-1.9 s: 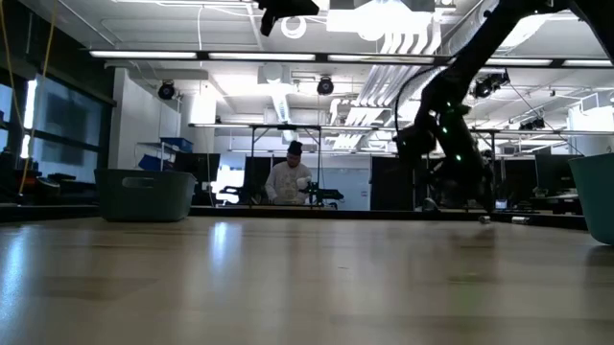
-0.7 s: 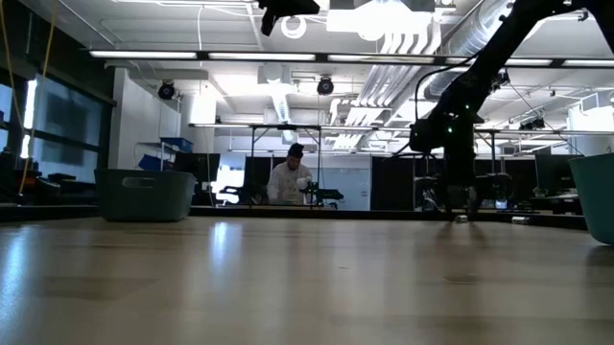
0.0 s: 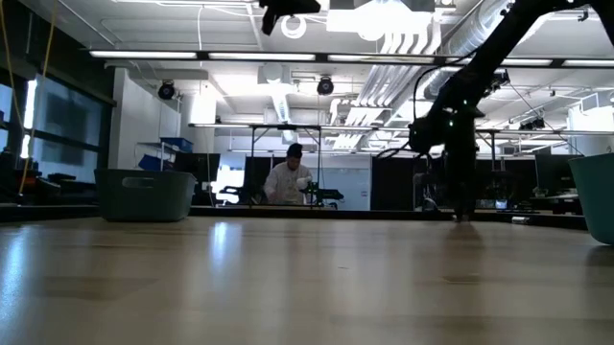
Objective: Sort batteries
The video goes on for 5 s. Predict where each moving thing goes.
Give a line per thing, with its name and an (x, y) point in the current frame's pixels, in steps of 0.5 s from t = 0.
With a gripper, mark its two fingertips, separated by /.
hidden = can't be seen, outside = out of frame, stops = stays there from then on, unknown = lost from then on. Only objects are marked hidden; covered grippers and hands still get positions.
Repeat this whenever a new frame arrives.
robot's left gripper: (319, 10)/(319, 10) (321, 8)/(321, 8) (323, 2)/(323, 2) (322, 2)/(322, 2) (322, 2)/(322, 2) outside outside outside stops
robot's right gripper: (461, 220)/(463, 220) (519, 113)/(521, 114) outside outside outside (513, 68)/(531, 79) (514, 159)/(515, 158) (514, 206)/(514, 206) (522, 216)/(522, 216) (512, 209)/(512, 209) (528, 214)/(528, 214)

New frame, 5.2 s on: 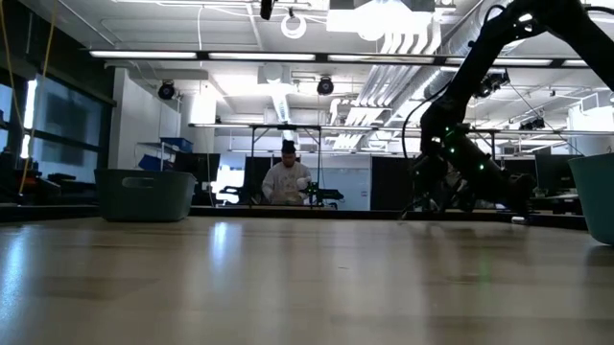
small silver and black battery: (521, 220) (521, 220) (520, 220) (503, 219) (465, 219) (436, 219) (433, 205) (425, 148) hidden hidden hidden
robot's left gripper: outside outside outside outside outside outside outside outside outside outside (302, 11)/(302, 11)
robot's right gripper: (529, 215)/(529, 215) (504, 207)/(504, 207) (529, 215)/(529, 215) (480, 208)/(480, 208) (455, 195)/(463, 197) (428, 217)/(446, 218) (427, 225)/(428, 225) (434, 123)/(435, 124) outside outside outside

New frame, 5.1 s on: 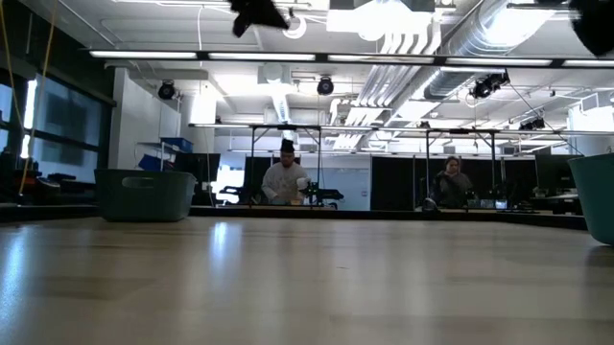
grey-green plastic basket: (145, 196) (145, 196) (145, 196) (190, 196) (231, 197) (246, 198) (260, 198) stops
robot's left gripper: (292, 24)/(292, 24) (188, 146)/(191, 141) (158, 182)/(159, 184) (203, 190)/(203, 191) (252, 192)/(252, 192) (281, 192)/(281, 192) (288, 190)/(289, 191) (288, 132)/(293, 132) (282, 98)/(288, 97) stops
robot's right gripper: outside (478, 25)/(496, 37) (474, 41)/(491, 47) (474, 42)/(491, 48) (473, 41)/(491, 48) (469, 38)/(486, 46) (471, 40)/(488, 49) (529, 33)/(534, 54) outside outside outside

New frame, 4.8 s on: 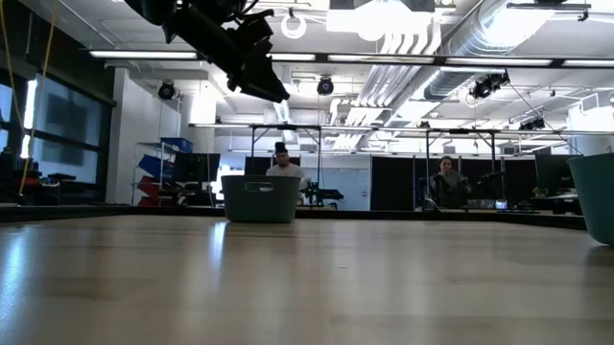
teal plastic basket: (600, 198) (600, 198) (550, 195) (494, 192) (411, 195) (357, 196) (341, 198) (340, 199) (340, 199) (354, 200) (354, 200)
robot's left gripper: (282, 101)/(289, 98) (282, 101)/(289, 98) (282, 102)/(289, 99) (277, 107)/(285, 104) (255, 114)/(263, 108) (236, 112)/(244, 107) (233, 114)/(242, 108) (186, 143)/(200, 139) (211, 188)/(218, 186) (242, 195)/(243, 195) (218, 153)/(219, 153)
robot's right gripper: outside outside outside (523, 184)/(523, 184) (411, 183)/(411, 183) (355, 192)/(355, 192) (327, 183)/(326, 183) (319, 115)/(321, 119) (364, 68)/(370, 75) (387, 57)/(394, 65) (412, 54)/(418, 65)

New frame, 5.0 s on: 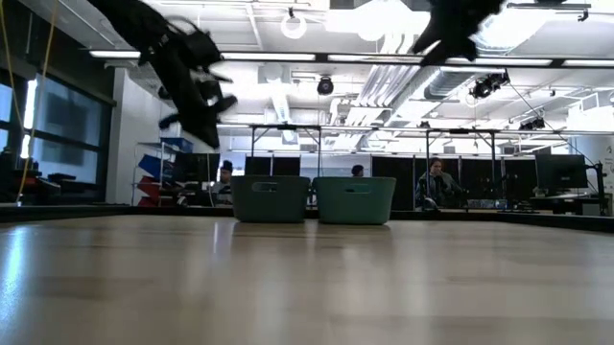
robot's left gripper: (218, 153)/(219, 153) (208, 78)/(209, 78) (183, 49)/(183, 48) (149, 35)/(150, 34) (122, 4)/(123, 3) (145, 21)/(145, 21) (171, 106)/(171, 106) (169, 114)/(169, 114) (155, 84)/(155, 84) (140, 71)/(140, 71) (140, 71)/(140, 71)
robot's right gripper: (412, 54)/(418, 65) (436, 37)/(435, 58) (452, 46)/(446, 69) (479, 65)/(472, 81) (475, 106)/(474, 108) stops

